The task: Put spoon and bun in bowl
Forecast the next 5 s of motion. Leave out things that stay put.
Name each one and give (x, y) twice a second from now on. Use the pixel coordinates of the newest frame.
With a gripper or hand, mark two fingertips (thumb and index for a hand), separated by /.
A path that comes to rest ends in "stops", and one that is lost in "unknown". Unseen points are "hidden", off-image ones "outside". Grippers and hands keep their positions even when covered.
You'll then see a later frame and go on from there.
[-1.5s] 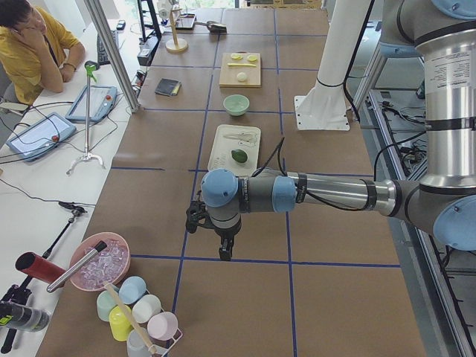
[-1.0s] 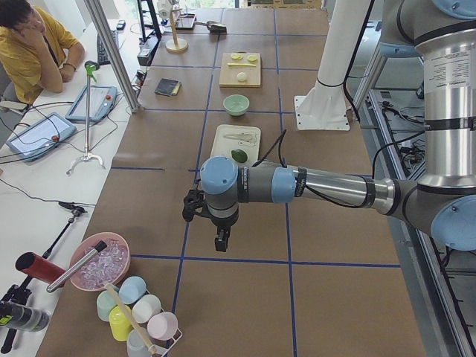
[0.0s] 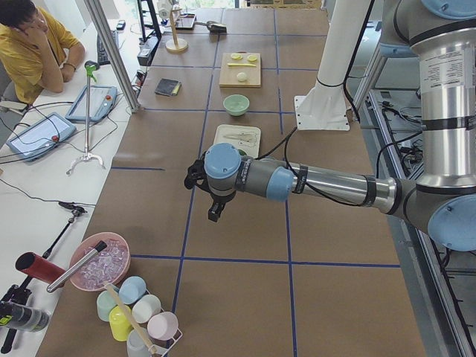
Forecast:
white spoon: (239, 137) (239, 137) (239, 137) (239, 137) (239, 137) (239, 136) (240, 133) (241, 130) (236, 110) (233, 104) (230, 104)
robot's left gripper: (218, 208)/(230, 185) (215, 168)/(225, 150) (220, 149)/(227, 134) (230, 145)/(236, 131) (230, 143)/(235, 131) (230, 143)/(234, 133) (231, 140)/(233, 135) (232, 134)/(233, 133) (231, 111)/(231, 110) (226, 101)/(227, 100) (224, 103)/(226, 96)
robot's right gripper: (250, 7)/(248, 1) (250, 9)/(249, 3) (251, 10)/(249, 5) (251, 14)/(248, 10) (251, 16)/(248, 12) (252, 16)/(248, 13) (252, 17)/(248, 13) (252, 17)/(249, 13) (252, 17)/(249, 14) stops

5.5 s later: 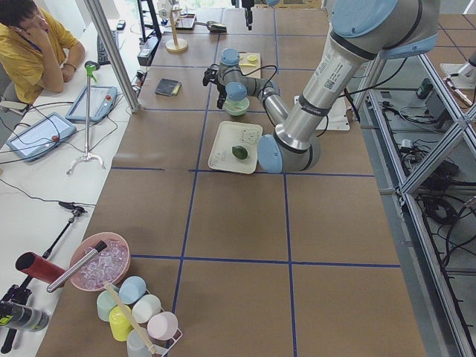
hand on the left: (25, 31)/(17, 28) (41, 31)/(44, 25) (45, 31)/(48, 24) (46, 31)/(49, 23) (48, 31)/(50, 22) (46, 31)/(47, 22) (39, 31)/(39, 23) (29, 31)/(27, 24) (20, 32)/(16, 25) (24, 31)/(20, 24) (27, 30)/(25, 24)
robot's left gripper: (220, 108)/(224, 98) (212, 116)/(217, 106) (199, 125)/(208, 115) (197, 125)/(206, 115) (197, 126)/(206, 115) (197, 128)/(206, 117) (197, 128)/(206, 117) (197, 129)/(206, 118) (197, 132)/(206, 121) (198, 135)/(207, 123) (195, 142)/(205, 130)
robot's right gripper: (251, 31)/(249, 27) (251, 56)/(250, 51) (250, 73)/(250, 66) (244, 80)/(244, 72) (243, 81)/(243, 74) (242, 81)/(242, 76) (242, 78)/(242, 74) (240, 82)/(241, 78) (237, 97)/(239, 92) (236, 101)/(240, 95) (237, 92)/(242, 84)

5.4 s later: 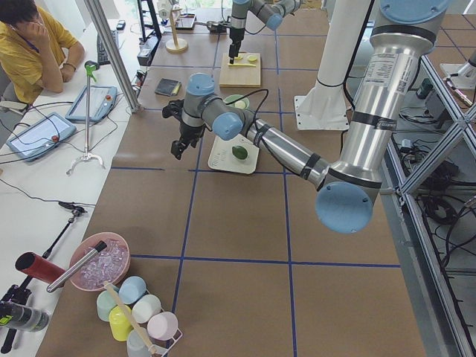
hand on the right: (61, 74)/(59, 81) (62, 74)/(61, 81) (62, 75)/(61, 81) (62, 75)/(62, 82) (62, 76)/(64, 82) (62, 77)/(66, 84) (62, 80)/(66, 88) stops
robot's left gripper: (180, 157)/(194, 147) (188, 206)/(204, 188) (203, 241)/(215, 217) (205, 248)/(214, 222) (209, 251)/(215, 225) (201, 249)/(207, 223) (200, 254)/(206, 227) (203, 258)/(209, 231) (205, 259)/(211, 233) (209, 262)/(216, 235) (209, 262)/(216, 235)
robot's right gripper: (233, 66)/(237, 60) (229, 38)/(230, 31) (234, 19)/(233, 12) (236, 8)/(235, 3) (239, 8)/(237, 3) stops

